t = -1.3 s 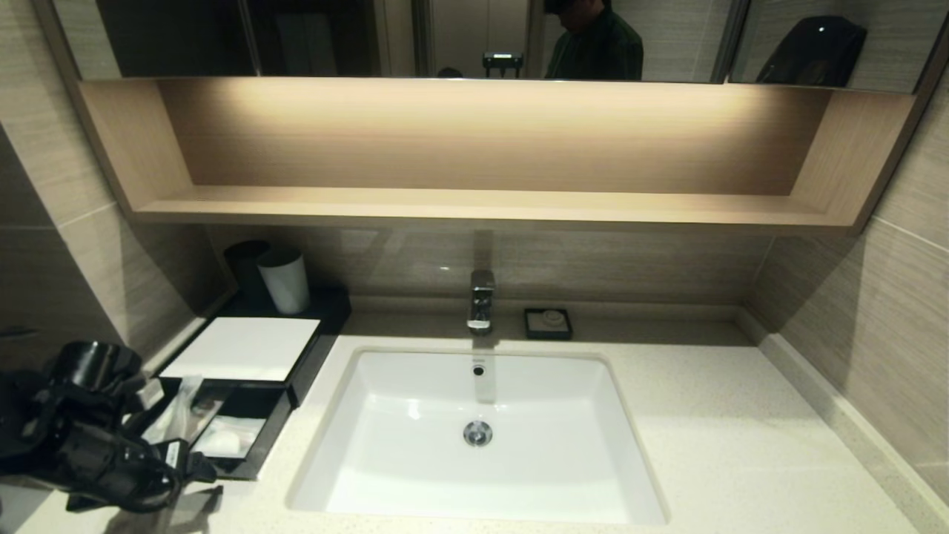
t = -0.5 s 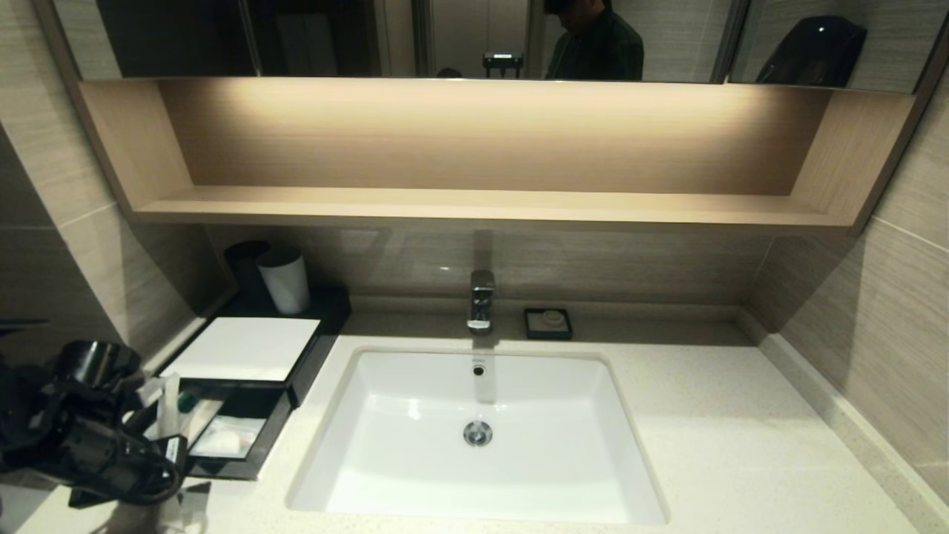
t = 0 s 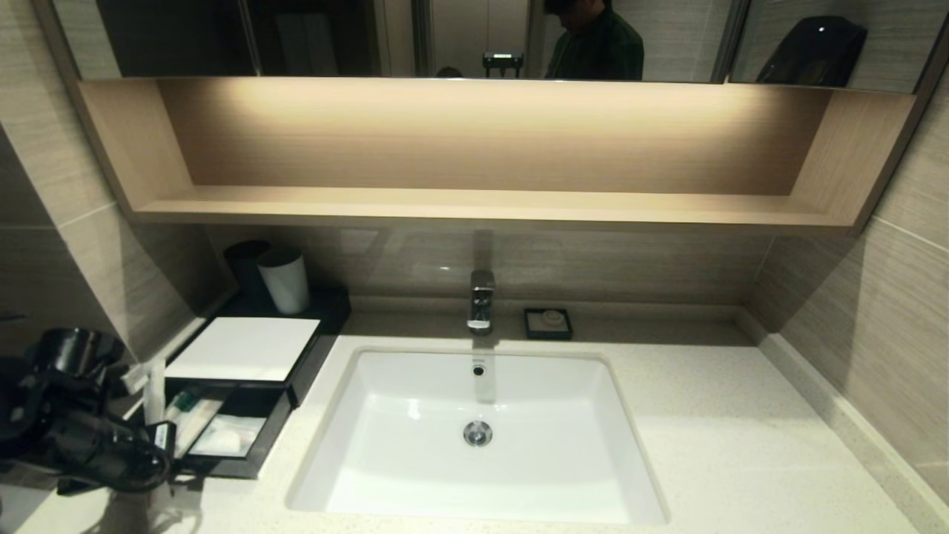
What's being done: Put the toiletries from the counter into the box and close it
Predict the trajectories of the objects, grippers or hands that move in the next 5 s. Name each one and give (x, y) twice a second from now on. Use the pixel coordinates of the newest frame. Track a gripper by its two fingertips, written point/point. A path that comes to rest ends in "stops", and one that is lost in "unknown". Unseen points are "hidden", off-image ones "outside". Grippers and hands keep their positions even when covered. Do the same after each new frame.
plastic-wrapped toiletry packet: (156, 442) (116, 453) (76, 463) (49, 472) (69, 473) (89, 471) (108, 463) (126, 457) (138, 450) (148, 446) (156, 442)
robot's left gripper: (175, 469)/(181, 468) (159, 441)/(165, 439) (115, 453)/(122, 453) (65, 504)/(72, 504) (81, 505)/(87, 505) (100, 499)/(106, 499) (118, 491)/(124, 492) (129, 485)/(134, 485) (137, 477)/(143, 477) (149, 469)/(154, 470) (160, 462)/(165, 463)

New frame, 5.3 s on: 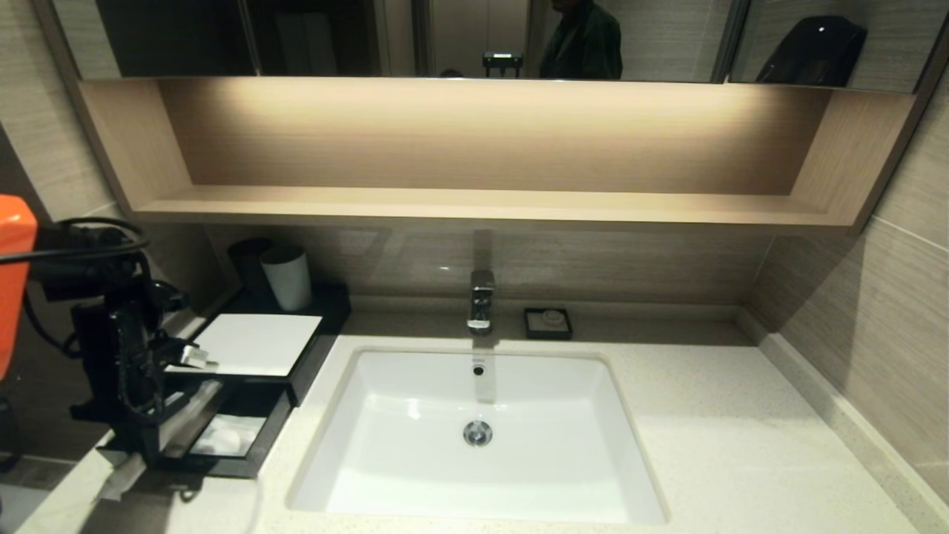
plastic-wrapped toiletry packet: (160, 441) (159, 441) (157, 442) (155, 443) (158, 441) (163, 439) (168, 436) (171, 434) (173, 433) stops
robot's left gripper: (163, 461)/(168, 461) (163, 461)/(168, 462) (157, 467)/(162, 468) (152, 467)/(157, 468) (157, 462)/(162, 462) (166, 454)/(171, 455) (172, 452)/(177, 453) (174, 451)/(179, 451) (176, 447)/(181, 447) (184, 445)/(189, 445) (188, 442)/(192, 442)

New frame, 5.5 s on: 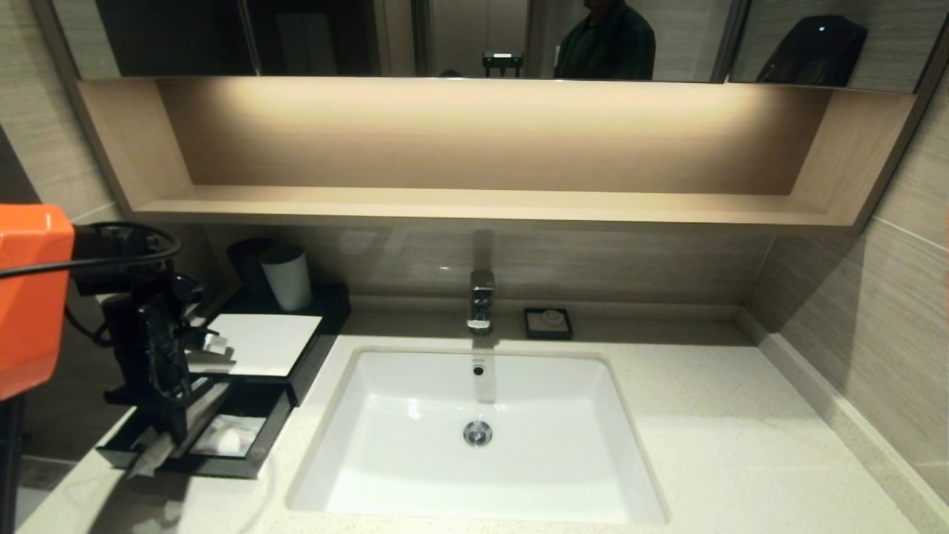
robot's left gripper: (189, 440)/(194, 440) (192, 436)/(196, 436) (198, 430)/(203, 430) (202, 426)/(207, 426) (204, 424)/(208, 424) (206, 420)/(210, 420) (207, 417)/(211, 417) (209, 413)/(214, 413) (210, 411)/(215, 411) stops

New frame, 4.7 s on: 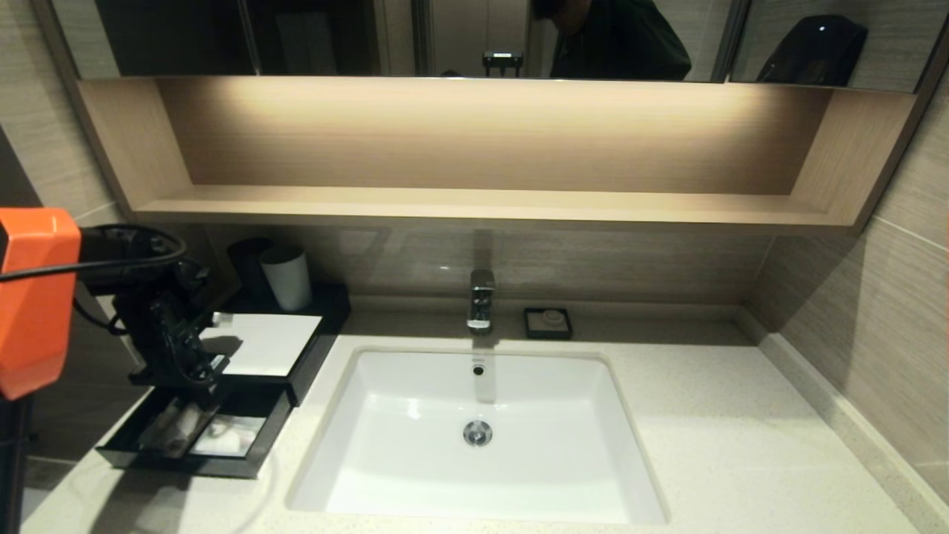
robot's left gripper: (212, 406)/(217, 406) (203, 406)/(225, 406) (189, 406)/(237, 407) (174, 401)/(234, 402) (167, 405)/(206, 405) (154, 456)/(155, 456) (133, 473)/(136, 473) (151, 473)/(153, 473) (159, 475)/(161, 475) (167, 479)/(169, 479) (172, 473)/(173, 473)

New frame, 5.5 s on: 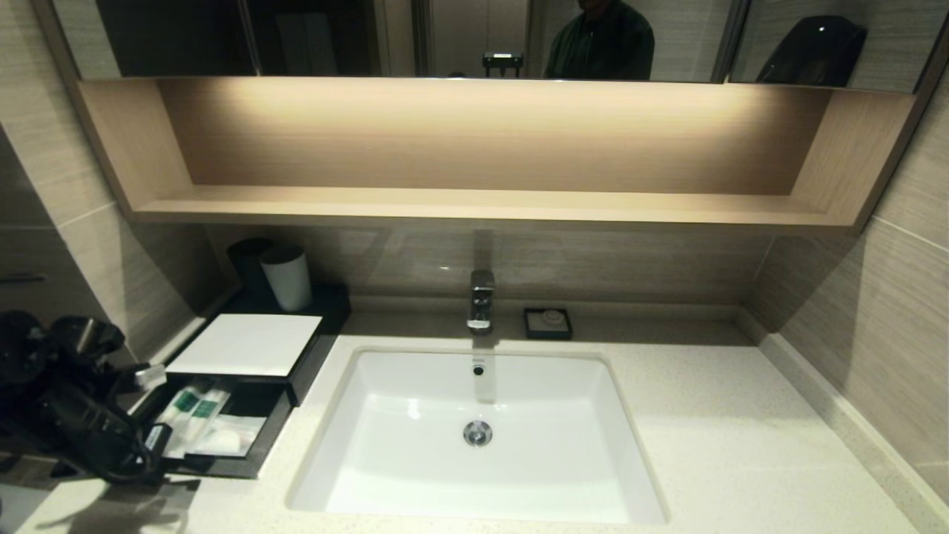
plastic-wrapped toiletry packet: (196, 421) (196, 421) (197, 420) (204, 408) (211, 396) (217, 386) (222, 379) (225, 374) (228, 370) stops
black box drawer: (200, 426) (200, 426) (202, 424) (210, 412) (218, 400) (227, 388) (232, 380) (236, 376) (238, 371) stops
robot's left gripper: (173, 477)/(175, 477) (175, 471)/(177, 471) (180, 464)/(182, 463) (184, 450)/(185, 449) (190, 432)/(191, 431) (198, 417)/(200, 417) (207, 410)/(209, 410) (211, 405)/(213, 405) (213, 399)/(214, 399) stops

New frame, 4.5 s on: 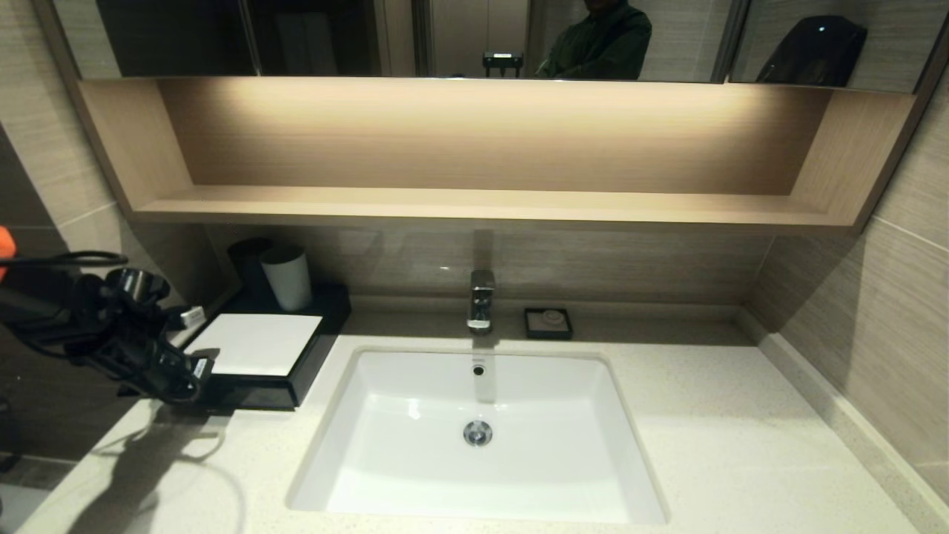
robot's left gripper: (214, 396)/(215, 396) (215, 392)/(217, 392) (216, 391)/(217, 391) (208, 408)/(210, 408) (185, 420)/(186, 420) (164, 431)/(166, 431) (142, 476)/(144, 476) (108, 472)/(111, 472) (62, 463)/(65, 463) (20, 486)/(23, 487) outside

